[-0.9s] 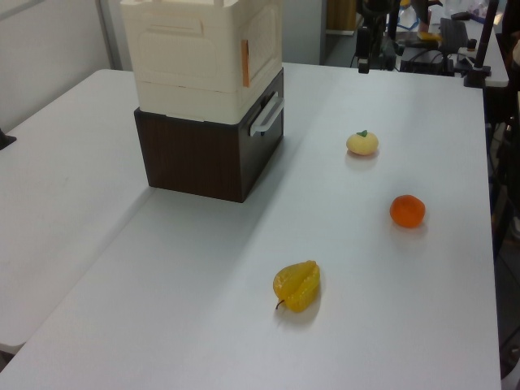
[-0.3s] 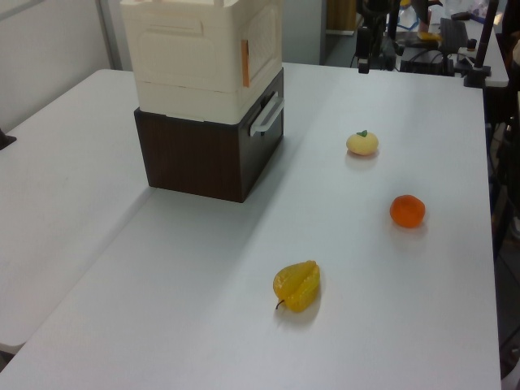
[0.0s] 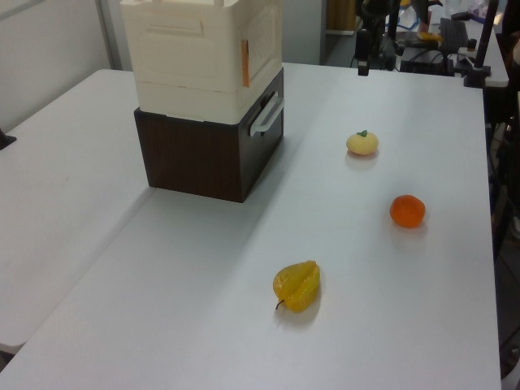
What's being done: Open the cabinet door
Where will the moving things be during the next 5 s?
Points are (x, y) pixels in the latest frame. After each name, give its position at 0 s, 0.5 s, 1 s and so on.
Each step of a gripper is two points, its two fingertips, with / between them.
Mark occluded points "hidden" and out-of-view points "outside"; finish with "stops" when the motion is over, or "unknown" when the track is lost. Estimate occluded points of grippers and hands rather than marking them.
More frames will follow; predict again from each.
cream cabinet door with orange handle: (260, 44) (260, 44) (260, 44) (260, 44) (260, 44) (260, 44) (263, 44) (274, 45) (281, 45) (286, 46) (291, 45)
gripper: (374, 58)/(364, 75) (340, 61)/(330, 79) (296, 42)/(284, 57) (267, 50)/(251, 64) (256, 54)/(245, 65) (250, 59)/(247, 63) (254, 61)/(252, 63) (281, 63)/(276, 68) (308, 33)/(295, 45) outside/(285, 5) (276, 16)/(260, 28)

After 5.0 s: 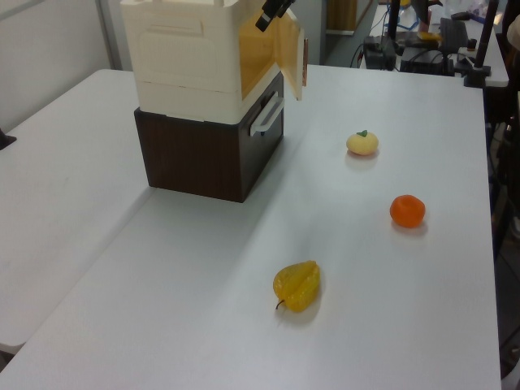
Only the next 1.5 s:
cream cabinet door with orange handle: (290, 46) (307, 42) (320, 36) (328, 32)
gripper: (276, 15)/(260, 28) (306, 27)/(291, 41) (339, 27)/(328, 43) (355, 56)/(344, 74)

